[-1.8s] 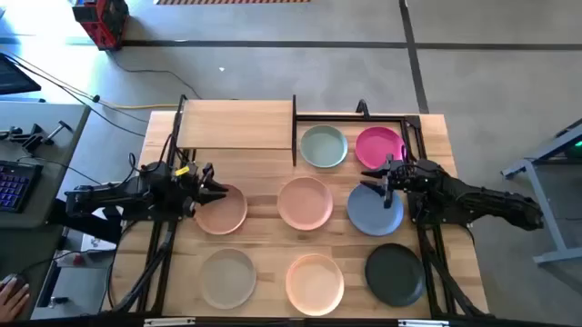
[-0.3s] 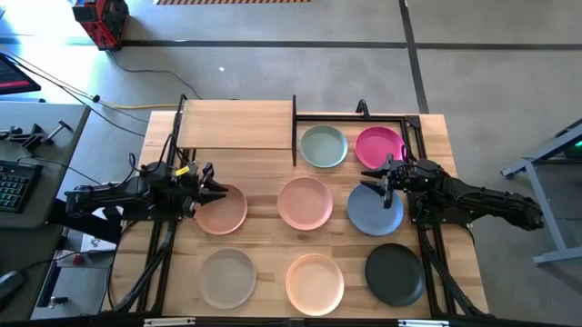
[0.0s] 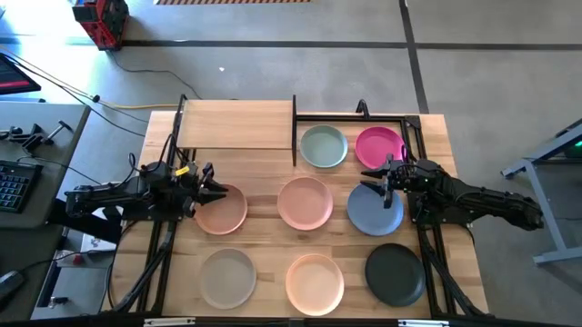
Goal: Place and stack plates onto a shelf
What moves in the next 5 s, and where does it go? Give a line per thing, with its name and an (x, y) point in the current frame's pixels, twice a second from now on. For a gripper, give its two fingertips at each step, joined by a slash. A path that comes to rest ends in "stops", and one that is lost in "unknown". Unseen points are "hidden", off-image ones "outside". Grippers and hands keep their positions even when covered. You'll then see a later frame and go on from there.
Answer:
robot's left gripper: (229, 192)/(227, 196) (229, 192)/(227, 196) (229, 191)/(227, 195) (229, 190)/(227, 194) (230, 181)/(229, 183) (230, 173)/(229, 175) (229, 171)/(229, 173) (220, 158)/(219, 159) (212, 140)/(211, 142) (228, 136)/(229, 141) (238, 144)/(239, 149)
robot's right gripper: (360, 181)/(361, 174) (360, 181)/(361, 174) (360, 181)/(361, 174) (361, 181)/(361, 174) (360, 181)/(361, 174) (361, 177)/(362, 171) (362, 171)/(363, 165) (373, 157)/(374, 150) (366, 136)/(369, 128) (338, 140)/(341, 131) (324, 154)/(326, 146)

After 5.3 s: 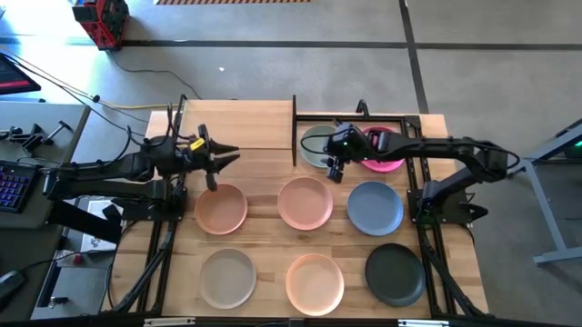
pale green plate: (324, 146) (324, 146) (324, 146) (324, 146) (324, 146) (324, 146) (328, 146) (329, 139) (328, 124) (324, 92) (315, 73)
robot's left gripper: (240, 150)/(241, 156) (242, 156)/(243, 161) (247, 160)/(248, 165) stops
robot's right gripper: (321, 160)/(324, 153) (321, 161)/(324, 154) (323, 166)/(325, 158) (322, 170)/(324, 162) (323, 168)/(325, 161) (325, 169)/(326, 164) (325, 168)/(325, 168) (323, 162)/(323, 162) (326, 141)/(326, 141) (316, 111)/(316, 111) (320, 88)/(320, 88)

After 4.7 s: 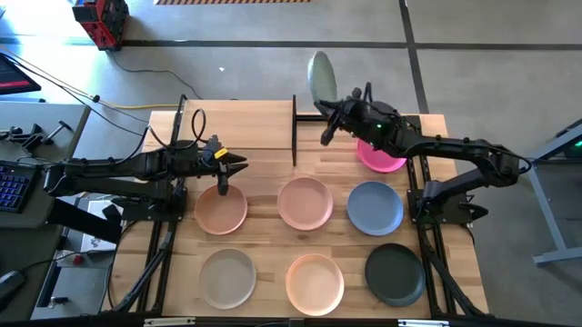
pale green plate: (322, 82) (312, 69) (293, 69) (273, 94) (258, 115) (259, 119) (260, 123) stops
robot's right gripper: (315, 101)/(315, 101) (318, 87)/(318, 87) (284, 96)/(284, 96) (264, 121)/(264, 121) (264, 137)/(264, 137) (264, 141)/(264, 141) (266, 144)/(266, 144) (269, 144)/(269, 144) stops

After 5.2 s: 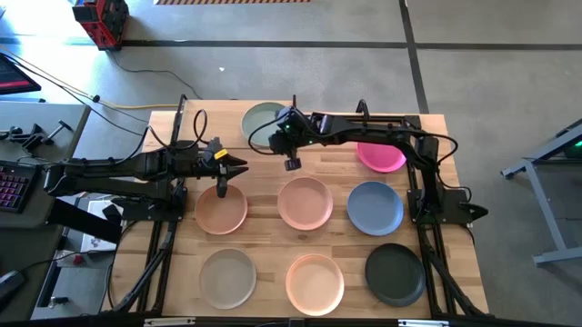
terracotta plate: (221, 209) (221, 209) (221, 209) (221, 209) (221, 209) (221, 209) (221, 209) (222, 209) (224, 207) (228, 205) (235, 197)
robot's left gripper: (248, 164)/(249, 168) (248, 164)/(249, 168) (241, 182)/(242, 186) (233, 205)/(234, 209) (228, 221)/(230, 224) (231, 230)/(233, 233) (230, 231)/(231, 235) (234, 233)/(234, 233) (229, 234)/(229, 235) (227, 229)/(227, 229) (226, 220)/(226, 220)
robot's right gripper: (273, 147)/(272, 144) (271, 145)/(270, 141) (272, 144)/(271, 139) (272, 137)/(273, 133) (273, 137)/(273, 132) (273, 137)/(273, 132) (274, 138)/(275, 133) stops

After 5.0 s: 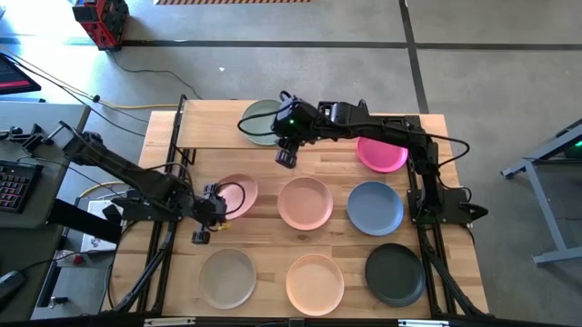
terracotta plate: (235, 197) (239, 183) (243, 173) (245, 169) (247, 165) (246, 163) (246, 163) (247, 165) (255, 165) (256, 154) (258, 134)
robot's left gripper: (226, 220)/(226, 220) (227, 208)/(227, 208) (231, 197)/(231, 197) (235, 191)/(235, 191) (237, 188)/(237, 188) (241, 189)/(241, 189) (242, 189)/(242, 189) (243, 187)/(242, 192) (243, 189)/(242, 194) (243, 188)/(242, 193) (247, 181)/(246, 186)
robot's right gripper: (276, 141)/(277, 137) (273, 142)/(277, 135) (273, 146)/(277, 140) (271, 155)/(276, 149) (271, 157)/(275, 152) (273, 153)/(273, 153) (274, 153)/(274, 153) (274, 152)/(274, 152) (276, 148)/(276, 148) (277, 138)/(277, 138) (279, 118)/(279, 118)

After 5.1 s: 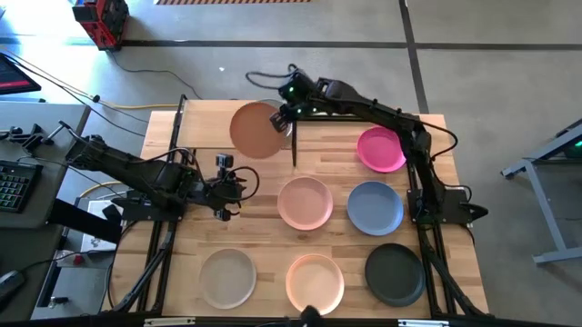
terracotta plate: (258, 130) (266, 102) (264, 112) (266, 117) stops
robot's left gripper: (247, 181)/(246, 186) (247, 180)/(246, 186) (247, 177)/(247, 183) (247, 178)/(247, 183) (247, 178)/(247, 183) (247, 178)/(247, 183) (244, 177)/(244, 183) (244, 177)/(244, 183) (244, 178)/(244, 183) (235, 182)/(236, 187) (227, 212)/(227, 217)
robot's right gripper: (281, 113)/(281, 113) (291, 91)/(291, 91) (288, 99)/(288, 99) (288, 104)/(288, 104) (288, 103)/(289, 103) (285, 104)/(289, 102) (285, 134)/(289, 131) (283, 135)/(287, 132) (282, 136)/(286, 133) (295, 150)/(298, 147) (295, 179)/(297, 175)

